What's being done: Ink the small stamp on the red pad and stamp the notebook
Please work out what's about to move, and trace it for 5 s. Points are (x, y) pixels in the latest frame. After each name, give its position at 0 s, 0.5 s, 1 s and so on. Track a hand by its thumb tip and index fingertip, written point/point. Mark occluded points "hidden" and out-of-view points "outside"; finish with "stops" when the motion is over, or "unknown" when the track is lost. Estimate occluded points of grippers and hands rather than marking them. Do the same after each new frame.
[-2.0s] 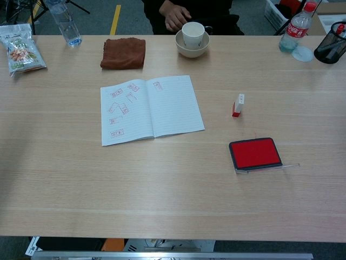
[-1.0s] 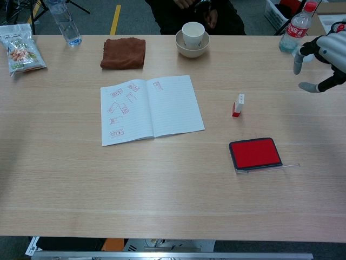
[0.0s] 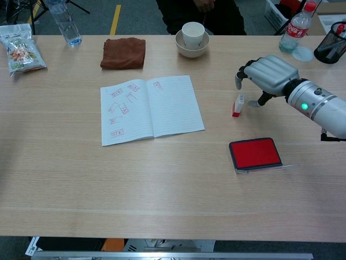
small white and red stamp: (238, 106) (238, 106) (237, 106) (237, 106) (236, 106) (236, 106) (248, 116) (254, 138) (251, 145) stops
robot hand: (249, 103)/(239, 89) (241, 106)/(233, 93) (240, 108)/(234, 97) (239, 107)/(234, 98) (238, 105)/(236, 100) (239, 105)/(237, 100) (251, 116)/(248, 111) (257, 139)/(254, 134) (256, 145)/(251, 141) (254, 148)/(250, 144) (254, 148)/(250, 144)
human hand on the left: (214, 1)/(212, 8) (207, 3)/(206, 11) (182, 10)/(184, 18) (190, 15)/(193, 22) (204, 16)/(203, 21) (207, 14)/(205, 19) stops
human hand on the right: (203, 7)/(205, 12) (202, 8)/(204, 14) (203, 9)/(204, 15) (204, 13)/(202, 21) (209, 12)/(201, 21) (207, 12)/(200, 19) (199, 12)/(200, 19) stops

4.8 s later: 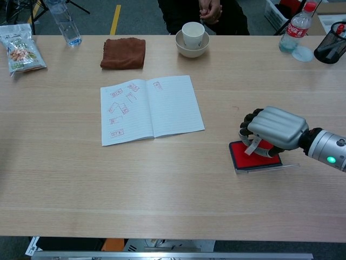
small white and red stamp: (251, 147) (251, 146) (229, 129) (208, 115) (192, 116) (191, 117) (191, 117) (191, 117) (199, 107) (224, 95) (244, 99)
robot hand: (254, 149)/(250, 145) (254, 147)/(250, 143) (232, 130)/(227, 125) (210, 117)/(206, 111) (195, 117)/(190, 112) (194, 119)/(189, 113) (194, 119)/(189, 113) (193, 118)/(189, 112) (201, 109)/(196, 103) (226, 97)/(221, 90) (247, 101)/(242, 95)

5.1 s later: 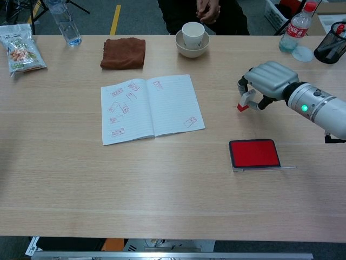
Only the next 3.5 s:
robot hand: (248, 102)/(244, 96) (246, 105)/(242, 99) (247, 105)/(242, 98) (247, 102)/(240, 94) (258, 94)/(250, 85) (305, 77)/(300, 68) (334, 66)/(329, 57) outside

